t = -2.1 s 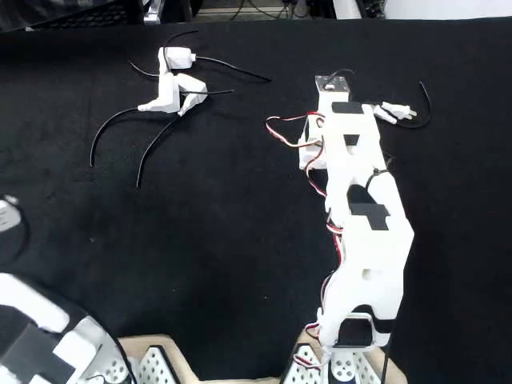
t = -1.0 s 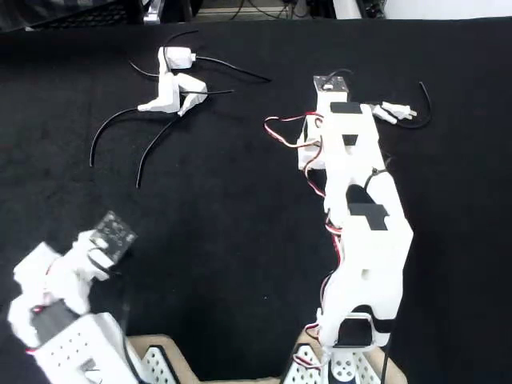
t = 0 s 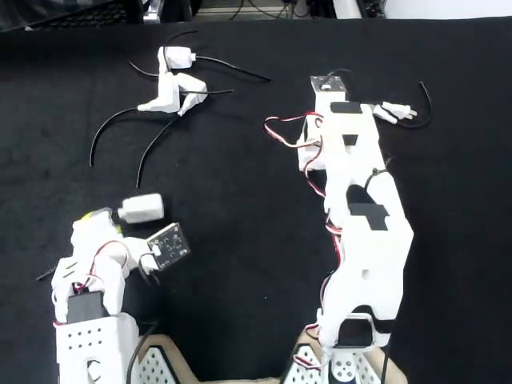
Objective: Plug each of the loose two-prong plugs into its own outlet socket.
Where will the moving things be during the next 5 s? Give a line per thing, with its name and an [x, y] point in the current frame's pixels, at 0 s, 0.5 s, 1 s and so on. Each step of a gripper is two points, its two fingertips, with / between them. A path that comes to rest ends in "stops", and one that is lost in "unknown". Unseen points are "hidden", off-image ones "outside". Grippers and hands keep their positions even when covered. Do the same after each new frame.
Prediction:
white outlet socket with black cord: [142, 208] [136, 198] [134, 194] [134, 194] [134, 194] hidden hidden [91, 220] hidden hidden hidden
left gripper: [108, 211]/[101, 212] [95, 186]/[78, 177] [31, 201]/[17, 197] [32, 234]/[18, 232] [43, 247]/[28, 245] [45, 249]/[30, 246] [45, 249]/[30, 246] [45, 249]/[30, 247] [45, 250]/[30, 248] outside outside
right gripper: [326, 148]/[338, 148] [326, 148]/[338, 148] [326, 148]/[338, 148] [280, 151]/[292, 146] [180, 177]/[192, 165] [128, 208]/[140, 188] [120, 213]/[134, 193] [110, 216]/[120, 199] [99, 232]/[105, 213] [93, 234]/[97, 216] [86, 236]/[89, 218]

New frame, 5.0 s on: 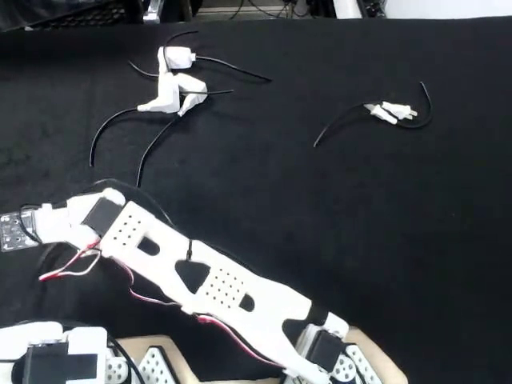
left gripper: outside outside outside outside outside [107, 161]/[92, 164] [95, 141]/[74, 151] [97, 122]/[68, 138] [86, 130]/[61, 149] [98, 146]/[80, 142] [78, 161]/[63, 170]
right gripper: [86, 236]/[89, 218] [87, 246]/[89, 228] [94, 235]/[96, 215] [113, 197]/[115, 178] [136, 171]/[142, 152] [150, 152]/[158, 133] [162, 143]/[170, 124] [161, 158]/[169, 139] [142, 162]/[150, 144] [142, 170]/[152, 152] [163, 195]/[174, 178]

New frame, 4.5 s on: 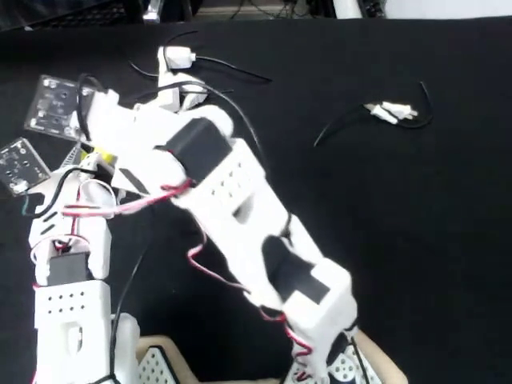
white outlet socket with black cord: hidden hidden [184, 211] [188, 201] [193, 190] [230, 187] [272, 170] [281, 164] [289, 163] stops
left gripper: [98, 146]/[80, 142] [78, 161]/[63, 170] [61, 177]/[48, 194] [51, 193]/[40, 206] [41, 209]/[33, 218] [44, 208]/[35, 217] [45, 209]/[36, 218] [49, 208]/[41, 217] [52, 208]/[44, 217] stops
right gripper: [142, 170]/[152, 152] [163, 195]/[174, 178] [181, 213]/[192, 197] [186, 206]/[198, 190] [191, 200]/[204, 183] [225, 194]/[240, 178] [264, 174]/[284, 165] [271, 167]/[294, 160] [291, 145]/[315, 141] [330, 135]/[352, 133] [372, 128]/[393, 127]

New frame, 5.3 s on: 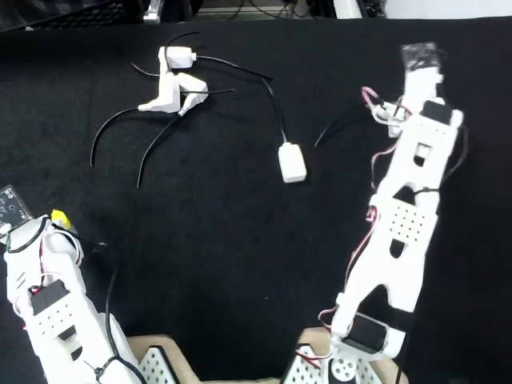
white outlet socket with black cord: [291, 162] [291, 162] [291, 162] [291, 162] [291, 162] [291, 163] [290, 163] [290, 163] [290, 163] hidden [249, 182]
white two-prong plug with black cord: [381, 114] [381, 116] [378, 118] [374, 119] [372, 122] [366, 139] [361, 155] stops
white two-prong plug with black cord: [398, 110] [394, 109] [393, 108] [392, 106] [388, 108] hidden hidden hidden hidden hidden [131, 206]
right gripper: [397, 124]/[417, 124] [394, 125]/[409, 119] [393, 122]/[406, 117] [393, 120]/[405, 114] [388, 123]/[399, 117] [378, 140]/[389, 132] [370, 153]/[381, 144] [368, 150]/[379, 142] [355, 132]/[364, 126] [274, 120]/[282, 113] [167, 179]/[174, 171]

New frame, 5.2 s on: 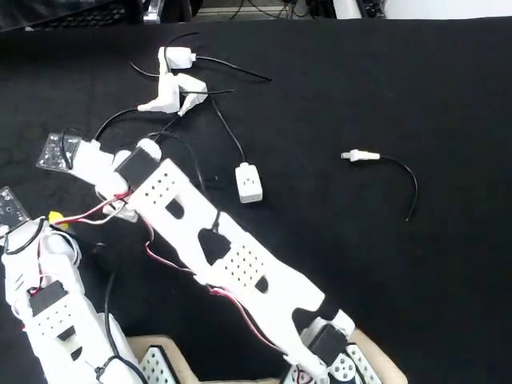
white outlet socket with black cord: [249, 182] [249, 182] [249, 182] [249, 182] [249, 182] [220, 197] [202, 206] hidden hidden hidden [272, 146]
left gripper: [51, 211]/[42, 219] [34, 215]/[25, 225] [26, 217]/[18, 227] [38, 214]/[30, 223] [37, 214]/[29, 223] [40, 213]/[32, 222] [43, 212]/[34, 221] stops
right gripper: [136, 210]/[142, 202] [146, 197]/[156, 184] [237, 117]/[249, 102] [341, 122]/[356, 112] [262, 153]/[282, 145] [224, 174]/[244, 166] [199, 189]/[218, 179] [192, 192]/[210, 182] [185, 196]/[202, 184] [223, 170]/[242, 160] [260, 154]/[278, 142]

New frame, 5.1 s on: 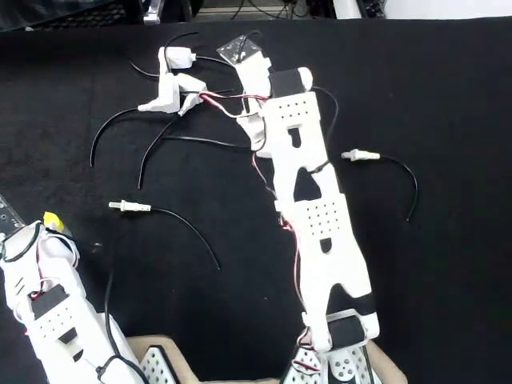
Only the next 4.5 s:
right gripper: [267, 152]/[284, 139] [285, 148]/[301, 135] [292, 150]/[307, 136] [314, 152]/[322, 134] [322, 155]/[322, 133] [294, 160]/[292, 138] [278, 164]/[276, 144] [275, 169]/[273, 148] [268, 172]/[266, 151] [281, 172]/[279, 151]

